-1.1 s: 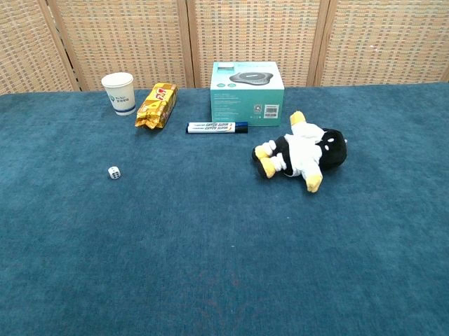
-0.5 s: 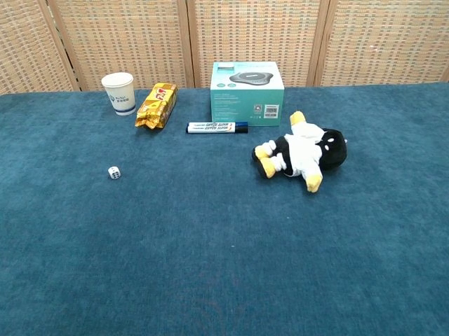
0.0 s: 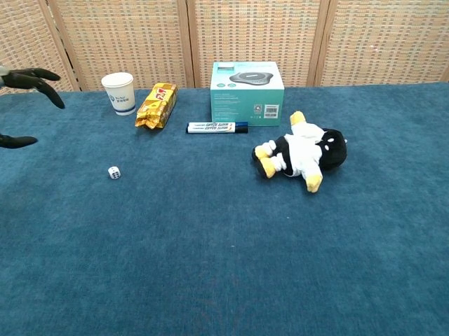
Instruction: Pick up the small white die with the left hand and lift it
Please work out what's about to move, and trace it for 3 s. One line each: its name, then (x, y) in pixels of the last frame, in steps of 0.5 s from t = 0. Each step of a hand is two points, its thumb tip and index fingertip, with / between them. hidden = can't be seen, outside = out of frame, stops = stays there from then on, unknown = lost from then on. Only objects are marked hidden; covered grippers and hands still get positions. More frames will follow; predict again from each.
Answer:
small white die: (114, 173) (114, 173) (114, 173) (114, 173) (114, 172) (113, 162) (107, 97)
left robot hand: (37, 140)/(63, 108) (94, 165)/(112, 143) (110, 177)/(121, 161) (121, 182)/(127, 170) (115, 178)/(120, 168) (113, 168)/(117, 158) (107, 104)/(113, 93)

